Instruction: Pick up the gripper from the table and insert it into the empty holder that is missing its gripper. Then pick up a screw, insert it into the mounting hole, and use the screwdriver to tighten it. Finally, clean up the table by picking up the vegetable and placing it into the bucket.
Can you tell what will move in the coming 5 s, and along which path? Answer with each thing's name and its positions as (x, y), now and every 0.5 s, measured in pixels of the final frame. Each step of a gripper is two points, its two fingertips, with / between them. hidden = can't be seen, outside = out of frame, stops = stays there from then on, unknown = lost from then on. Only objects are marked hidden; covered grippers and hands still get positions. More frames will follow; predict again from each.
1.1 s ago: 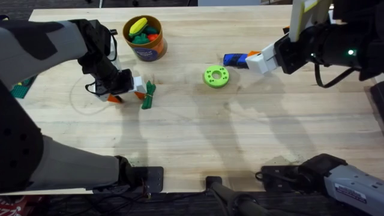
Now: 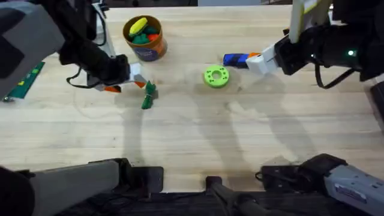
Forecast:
green toy vegetable bundle: (149, 95) (149, 95) (148, 94) (143, 78) (137, 20) (145, 25) (151, 29) stops
left gripper: (119, 92)/(143, 88) (134, 95)/(155, 95) (138, 98)/(154, 98) (138, 79)/(146, 80) (133, 19)/(141, 19) (138, 22)/(150, 22) (132, 23)/(157, 24) (115, 26)/(149, 28) (96, 34)/(133, 38) (92, 36)/(131, 40) (93, 39)/(132, 42)

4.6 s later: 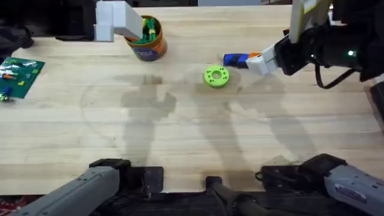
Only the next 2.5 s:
left gripper: (92, 36)/(131, 40) (93, 39)/(133, 43) (93, 43)/(135, 46) (94, 47)/(136, 50) (96, 52)/(137, 53) (99, 57)/(139, 58)
right gripper: (250, 53)/(284, 30) (253, 55)/(287, 33) (258, 57)/(293, 36) (268, 60)/(304, 45) (276, 64)/(312, 54) (280, 67)/(316, 59)

